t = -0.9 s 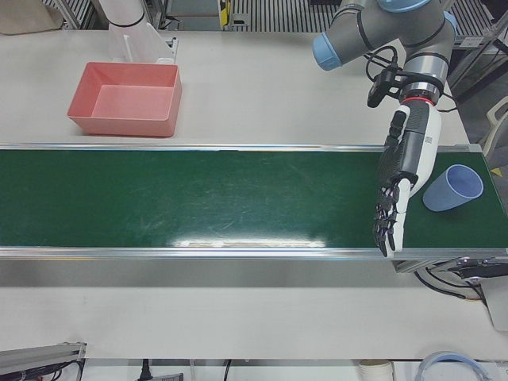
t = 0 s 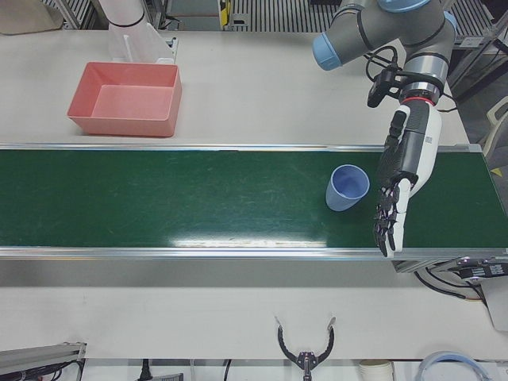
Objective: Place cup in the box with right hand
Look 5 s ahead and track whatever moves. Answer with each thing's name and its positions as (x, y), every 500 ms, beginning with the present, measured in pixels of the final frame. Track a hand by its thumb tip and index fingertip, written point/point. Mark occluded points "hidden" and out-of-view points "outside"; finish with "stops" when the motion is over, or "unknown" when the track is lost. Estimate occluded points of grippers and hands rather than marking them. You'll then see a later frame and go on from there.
blue plastic cup: (347, 187) (299, 187) (251, 187) (203, 186) (148, 186) (102, 186) (66, 186) (29, 188) (0, 194) hidden hidden

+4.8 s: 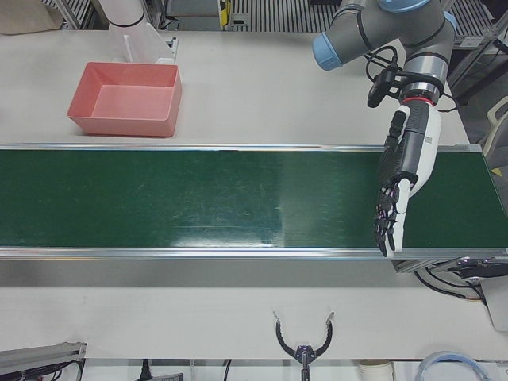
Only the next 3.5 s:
blue plastic cup: hidden hidden hidden hidden (65, 43) (75, 44) (101, 71) (130, 104)
left robot hand: outside outside outside outside (70, 38)/(93, 56) (75, 35)/(102, 56) (48, 31)/(71, 50) (14, 26)/(32, 43)

